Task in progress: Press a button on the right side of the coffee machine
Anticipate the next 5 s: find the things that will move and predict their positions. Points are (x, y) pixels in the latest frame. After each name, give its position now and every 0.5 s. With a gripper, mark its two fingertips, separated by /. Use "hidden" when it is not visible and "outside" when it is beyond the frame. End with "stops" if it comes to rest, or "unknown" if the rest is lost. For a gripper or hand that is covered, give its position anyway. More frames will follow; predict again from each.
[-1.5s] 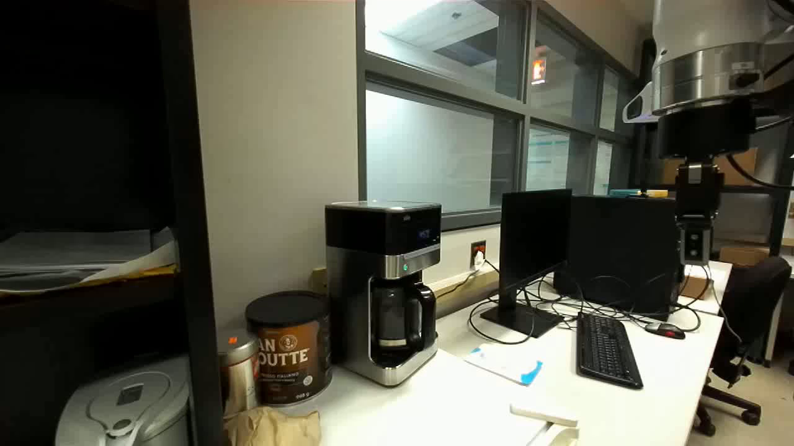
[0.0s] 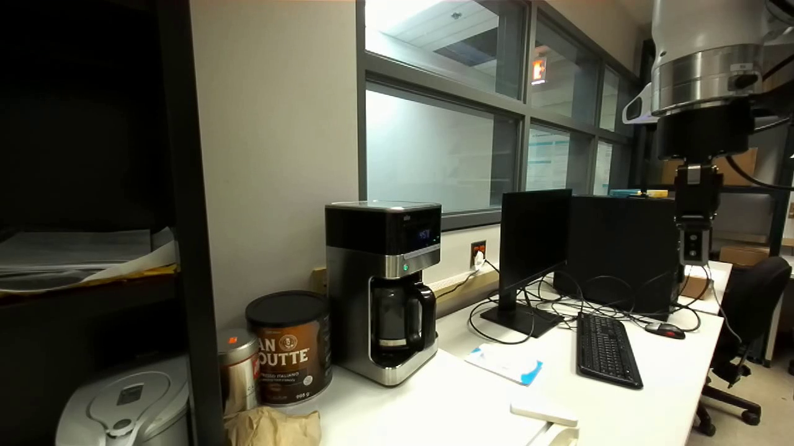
gripper: (695, 251)/(687, 264) (628, 251)/(615, 267) (567, 249)/(551, 262) (525, 243)/(516, 260) (491, 248)/(489, 256) (470, 248)/(470, 248) (461, 249)/(461, 249) (447, 251)/(447, 251) (440, 251)/(440, 251) (439, 250)/(438, 250) (443, 260)/(443, 260)

